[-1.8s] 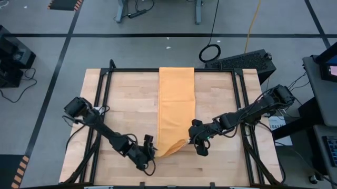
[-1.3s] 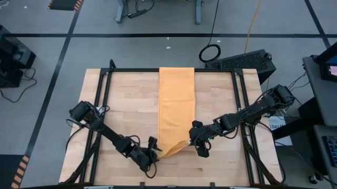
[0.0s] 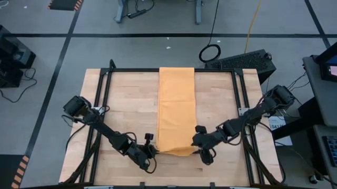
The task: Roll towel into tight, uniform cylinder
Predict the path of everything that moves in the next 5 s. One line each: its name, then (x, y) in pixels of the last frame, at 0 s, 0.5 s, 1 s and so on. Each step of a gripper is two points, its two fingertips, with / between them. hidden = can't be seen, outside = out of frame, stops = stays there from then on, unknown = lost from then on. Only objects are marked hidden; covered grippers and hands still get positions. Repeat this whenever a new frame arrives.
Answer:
robot's left gripper: (159, 152)/(159, 152) (161, 150)/(160, 151) (160, 151)/(160, 152) (159, 155)/(159, 155) (157, 159)/(157, 159) (154, 163)/(154, 164) (158, 161)/(158, 162) (158, 163)/(158, 163) (160, 157)/(160, 157) (163, 151)/(163, 152) (161, 147)/(162, 151)
robot's right gripper: (193, 153)/(192, 146) (198, 165)/(196, 157) (193, 162)/(192, 157) (194, 161)/(194, 161) (195, 162)/(195, 162) (196, 163)/(196, 163) (199, 162)/(199, 162) (201, 165)/(201, 165) (198, 159)/(198, 159) (198, 154)/(198, 153) (198, 153)/(198, 149)

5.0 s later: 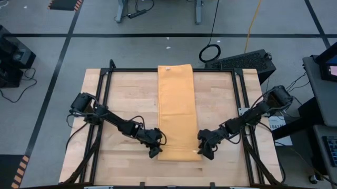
orange towel: (177, 114) (177, 114) (177, 114) (177, 114) (177, 114) (178, 116) (178, 118) (179, 123) stops
robot's left gripper: (161, 147)/(162, 151) (157, 145)/(158, 150) (165, 155)/(162, 165) (163, 155)/(160, 164) (164, 152)/(163, 161) (165, 154)/(164, 158) (163, 164)/(163, 165) (164, 166)/(164, 166) (165, 162)/(165, 162) (167, 157)/(167, 157) (167, 157)/(167, 158)
robot's right gripper: (198, 153)/(198, 149) (199, 158)/(197, 149) (200, 161)/(198, 153) (200, 161)/(198, 153) (200, 164)/(198, 157) (197, 163)/(195, 156) (196, 163)/(196, 162) (197, 167)/(197, 167) (201, 168)/(201, 168) (203, 162)/(203, 162) (203, 159)/(203, 159)

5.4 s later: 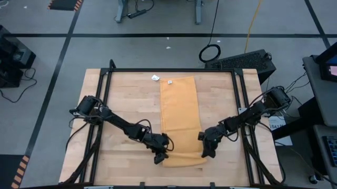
robot's left gripper: (168, 154)/(168, 157) (166, 150)/(168, 157) (166, 162)/(166, 168) (170, 157)/(169, 164) (172, 156)/(170, 168) (172, 159)/(170, 172) (175, 158)/(173, 170) (176, 158)/(174, 172) (174, 154)/(173, 169) (174, 157)/(173, 167) (174, 162)/(174, 163)

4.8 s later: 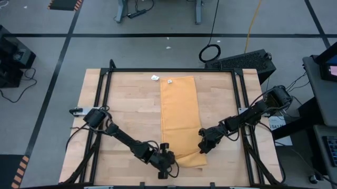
robot's left gripper: (173, 163)/(173, 164) (176, 163)/(176, 163) (174, 161)/(174, 161) (171, 158)/(172, 158) (170, 159)/(170, 159) (170, 158)/(170, 158) (164, 146)/(165, 153) (167, 150)/(165, 161) (167, 162)/(165, 174) (172, 155)/(171, 167) (173, 157)/(171, 169)
robot's right gripper: (201, 153)/(201, 153) (206, 156)/(206, 150) (203, 164)/(199, 152) (198, 169)/(195, 156) (196, 167)/(194, 155) (195, 163)/(194, 158) (195, 164)/(195, 164) (193, 163)/(193, 163) (193, 158)/(193, 158) stops

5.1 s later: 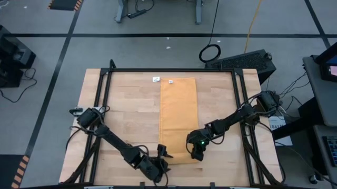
robot's left gripper: (173, 157)/(170, 169) (173, 153)/(171, 165) (173, 153)/(171, 164) (172, 154)/(172, 158) (174, 157)/(174, 158) (172, 155)/(172, 155) (170, 151)/(170, 152) (167, 150)/(167, 151) (166, 153)/(167, 154) (159, 143)/(158, 152) (164, 151)/(162, 166)
robot's right gripper: (192, 158)/(192, 158) (192, 158)/(192, 158) (192, 158)/(192, 158) (192, 158)/(192, 158) (198, 156)/(198, 150) (196, 157)/(195, 148) (189, 161)/(188, 149) (189, 162)/(188, 149) (186, 160)/(187, 150) (188, 159)/(188, 158) (188, 160)/(188, 160)

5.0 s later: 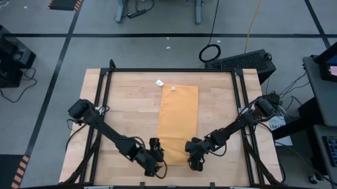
orange towel: (177, 125) (177, 126) (176, 126) (176, 126) (176, 126) (175, 125) (175, 125) (173, 126) (172, 127) (171, 129) (170, 131)
robot's left gripper: (164, 151)/(162, 166) (167, 151)/(165, 166) (164, 154)/(163, 164) (165, 156)/(165, 157) (165, 151)/(165, 152) (164, 151)/(164, 151) (163, 152)/(163, 152) (163, 153)/(163, 153) (158, 162)/(158, 163) (156, 163)/(156, 166) (148, 153)/(148, 161)
robot's right gripper: (188, 160)/(188, 160) (188, 162)/(188, 162) (187, 160)/(187, 160) (188, 161)/(188, 158) (190, 155)/(191, 144) (190, 166)/(190, 154) (185, 166)/(186, 154) (187, 160)/(188, 152) (185, 160)/(185, 160) (181, 162)/(181, 162) (180, 159)/(180, 159)

